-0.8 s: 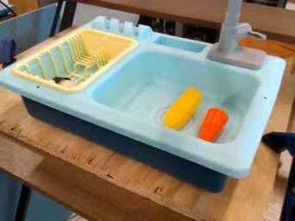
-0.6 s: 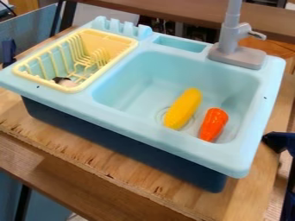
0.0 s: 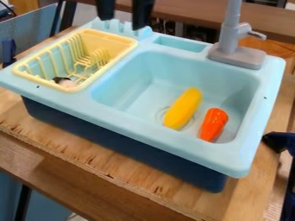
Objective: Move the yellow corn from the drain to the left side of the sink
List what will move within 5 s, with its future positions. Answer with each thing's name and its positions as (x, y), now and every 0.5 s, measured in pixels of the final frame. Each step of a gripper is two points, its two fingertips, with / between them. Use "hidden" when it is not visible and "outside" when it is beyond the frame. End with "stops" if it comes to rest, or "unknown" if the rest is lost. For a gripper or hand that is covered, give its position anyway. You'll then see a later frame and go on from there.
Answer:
yellow toy corn: (183, 109) (183, 109) (183, 109) (183, 109) (182, 109) (181, 108) (177, 100) (164, 86) (152, 94) (148, 97) (147, 98)
orange toy carrot: (213, 125) (213, 125) (213, 125) (213, 125) (216, 126) (221, 127) (226, 129) stops
black robot gripper: (106, 19)/(140, 28) (135, 64)/(167, 75) (147, 78)/(178, 89) (158, 92)/(189, 102) (163, 105)/(189, 115) (166, 114)/(188, 124) (162, 105)/(185, 116) (149, 91)/(172, 103) (137, 101)/(161, 110) (134, 104)/(157, 112) (134, 96)/(160, 107)

